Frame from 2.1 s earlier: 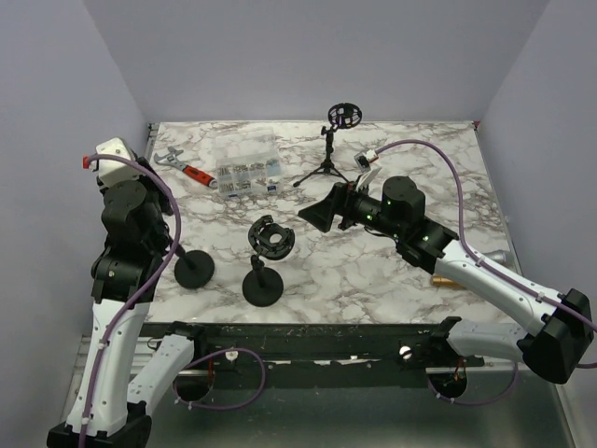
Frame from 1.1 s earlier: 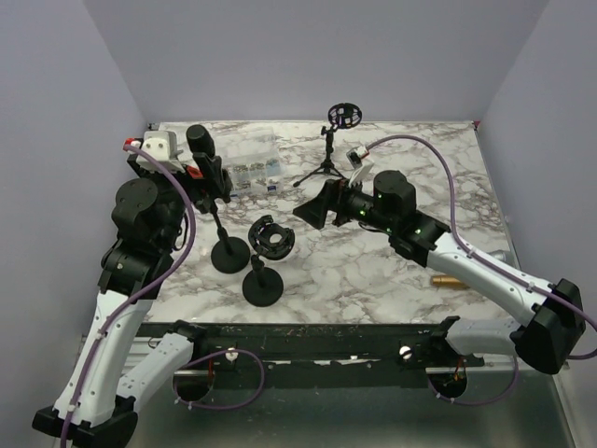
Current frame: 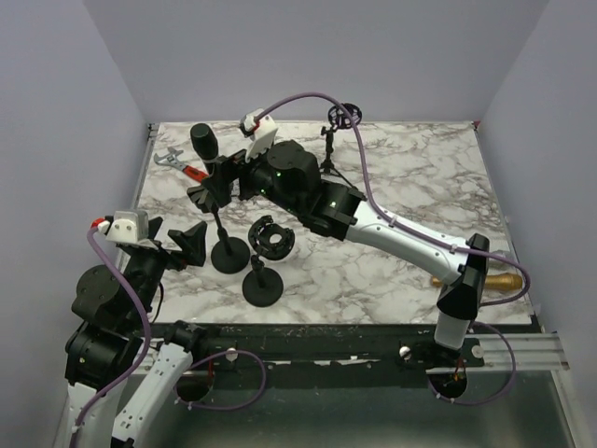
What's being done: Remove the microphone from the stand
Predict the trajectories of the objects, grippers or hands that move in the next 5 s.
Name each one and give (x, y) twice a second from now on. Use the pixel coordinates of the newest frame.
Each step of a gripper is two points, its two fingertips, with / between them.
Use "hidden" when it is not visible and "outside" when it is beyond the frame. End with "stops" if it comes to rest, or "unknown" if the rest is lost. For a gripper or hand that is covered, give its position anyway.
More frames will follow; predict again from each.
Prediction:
black handheld microphone: (213, 160) (217, 155) (215, 153) (214, 153) (214, 154) (211, 120) (265, 123) (295, 135) (299, 142) stops
robot's left gripper: (162, 217)/(204, 221) (164, 223)/(204, 225) (178, 213)/(218, 214) (180, 201)/(221, 205) (208, 197)/(213, 198) (203, 202)/(213, 204) (186, 205)/(225, 211) (170, 173)/(211, 177) (193, 180)/(219, 183) (199, 188)/(214, 190) (204, 193)/(218, 194)
robot's right gripper: (203, 180)/(235, 160) (213, 168)/(227, 161) (206, 173)/(217, 165) (207, 171)/(217, 162) (208, 172)/(218, 163) (204, 141)/(215, 132) (261, 135)/(275, 128) (280, 152)/(293, 145) (288, 155)/(301, 148) (287, 157)/(299, 151) (285, 159)/(298, 153)

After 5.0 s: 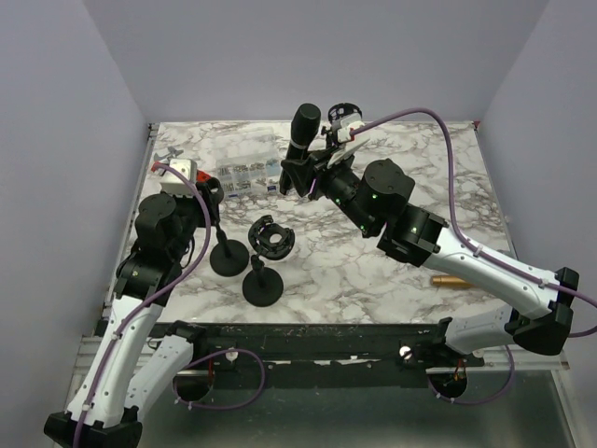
black handheld microphone: (298, 145) (296, 147) (295, 147) (293, 149) (284, 154) (323, 137) (388, 165) (434, 205) (444, 223) (452, 231) (461, 239)
robot's left gripper: (205, 194)/(219, 195) (206, 197)/(219, 198) (211, 210)/(224, 209) (198, 217)/(233, 216) (196, 172)/(233, 175) (214, 182)/(248, 194) (203, 189)/(240, 203) (186, 194)/(225, 208) (178, 196)/(219, 209) stops
robot's right gripper: (285, 159)/(298, 153) (282, 161)/(295, 154) (282, 161)/(295, 155) (281, 162)/(293, 156) (272, 167)/(284, 161) (316, 145)/(329, 144) (397, 153)/(408, 159) (438, 200)/(443, 210) (442, 221)/(444, 232) (454, 231)/(455, 242) (459, 236)/(460, 246)

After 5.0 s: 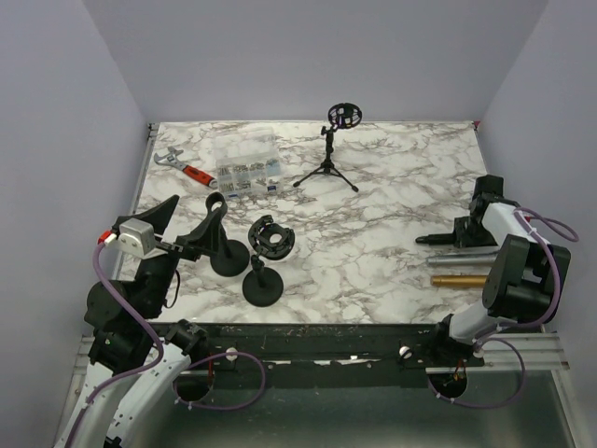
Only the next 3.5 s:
robot's left gripper: (178, 195)/(219, 207) (179, 195)/(220, 206) (179, 195)/(220, 206) (179, 195)/(220, 206) (180, 195)/(221, 207) (183, 193)/(224, 205) (190, 196)/(229, 207) (187, 209)/(221, 223)
robot's right gripper: (459, 236)/(460, 246) (459, 240)/(460, 250) (459, 239)/(460, 251) (459, 237)/(461, 254) (461, 230)/(465, 249) (446, 215)/(456, 239) (390, 212)/(409, 230) (422, 216)/(445, 227)

